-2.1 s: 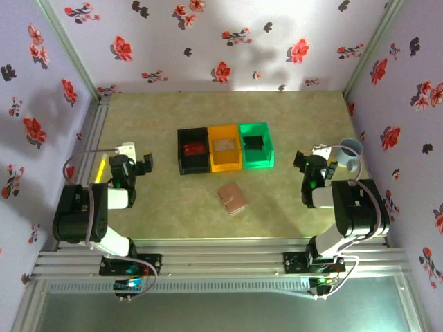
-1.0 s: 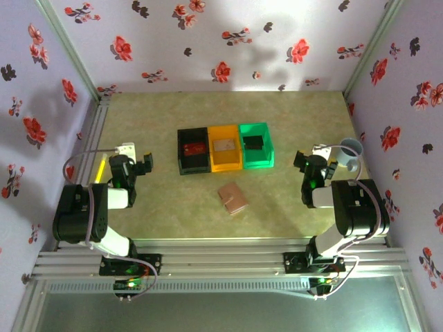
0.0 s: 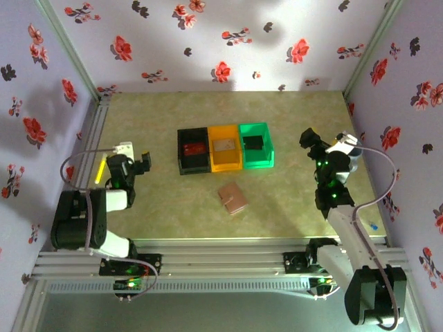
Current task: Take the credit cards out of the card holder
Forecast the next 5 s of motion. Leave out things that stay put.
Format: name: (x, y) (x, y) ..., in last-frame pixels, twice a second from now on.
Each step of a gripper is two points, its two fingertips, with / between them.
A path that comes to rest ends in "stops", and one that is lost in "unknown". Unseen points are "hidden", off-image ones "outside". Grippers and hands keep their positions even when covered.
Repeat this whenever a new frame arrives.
robot's left gripper: (119, 155)/(144, 152) (103, 138)/(126, 126) (144, 171)/(166, 162) (172, 196)/(196, 193) (195, 197)/(221, 198) (210, 200)/(234, 196) (218, 199)/(239, 194) (218, 202)/(236, 198) (217, 200)/(232, 196) (220, 199)/(233, 196) (222, 199)/(232, 196)
robot's right gripper: (313, 129)/(333, 141) (291, 135)/(312, 145) (258, 171)/(279, 172) (244, 199)/(261, 197) (249, 204)/(263, 202) (248, 203)/(260, 202) (249, 204)/(260, 203) (249, 205)/(260, 204) (248, 206)/(259, 205) (246, 207)/(257, 206) (245, 209)/(254, 208)

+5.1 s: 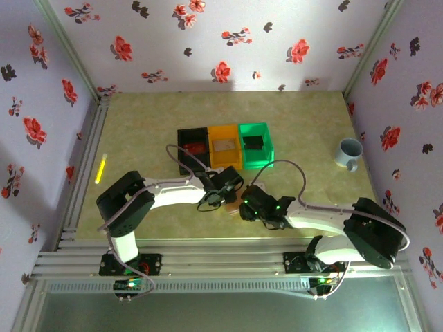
robot's right gripper: (244, 209)/(254, 208) (245, 209)/(253, 208) (241, 199)/(248, 199) (247, 196)/(253, 196) (246, 200)/(252, 200) stops

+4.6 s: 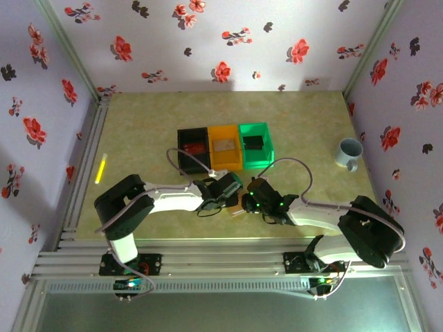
robot's left gripper: (228, 199)/(234, 198) (228, 201)/(232, 200) (226, 204)/(229, 203) (221, 200)/(230, 198) (197, 195)/(210, 192) (185, 201)/(197, 198) (184, 202)/(196, 199) (182, 203)/(195, 199) stops
robot's right gripper: (245, 200)/(250, 200) (245, 201)/(250, 202) (244, 202)/(249, 202) (244, 203)/(250, 203) (235, 197)/(243, 198) (226, 196)/(234, 199) (227, 199)/(236, 202) (227, 198)/(236, 202) (226, 201)/(234, 205) stops

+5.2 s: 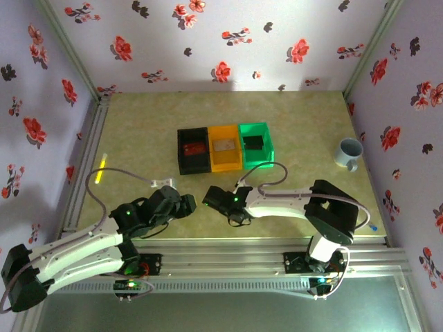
pinkish-brown card holder: (232, 207) (230, 203) (227, 201) (224, 200) (222, 201) (221, 201) (221, 201) (219, 200) (219, 200) (225, 207) (220, 205)
robot's left gripper: (180, 204)/(192, 200) (179, 205)/(192, 201) (178, 207)/(191, 203) (178, 211)/(191, 206) (181, 209)/(196, 203) (184, 214)/(201, 207) (191, 213)/(208, 205) (192, 214)/(209, 206) (192, 216)/(209, 207) (193, 215)/(209, 206) (186, 213)/(201, 201)
robot's right gripper: (226, 205)/(234, 210) (227, 202)/(231, 205) (228, 201)/(228, 201) (227, 202)/(227, 202) (228, 209)/(237, 206) (222, 213)/(232, 209) (222, 209)/(231, 206) (224, 207)/(228, 206) (226, 207)/(227, 207) (233, 205)/(233, 205) (223, 203)/(223, 203)

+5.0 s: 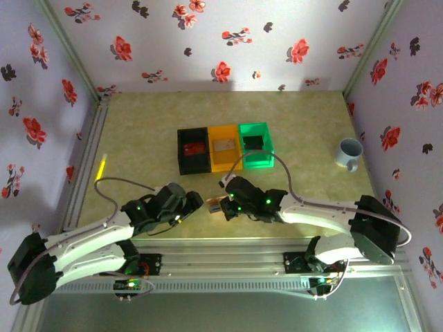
robot's left gripper: (186, 213)/(200, 201) (179, 215)/(192, 203) (177, 217)/(191, 205) (178, 219)/(191, 207) (179, 219)/(192, 206) (181, 221)/(194, 208) (180, 223)/(195, 211) (189, 213)/(205, 205) (204, 208)/(216, 203) (212, 206)/(224, 202) (213, 207)/(225, 203)
robot's right gripper: (223, 204)/(223, 204) (218, 211)/(218, 211) (235, 213)/(235, 213) (219, 203)/(219, 203) (238, 212)/(238, 212) (246, 196)/(246, 196) (243, 192)/(248, 190) (242, 188)/(246, 187) (238, 204)/(238, 204) (240, 208)/(240, 208) (240, 207)/(240, 207)

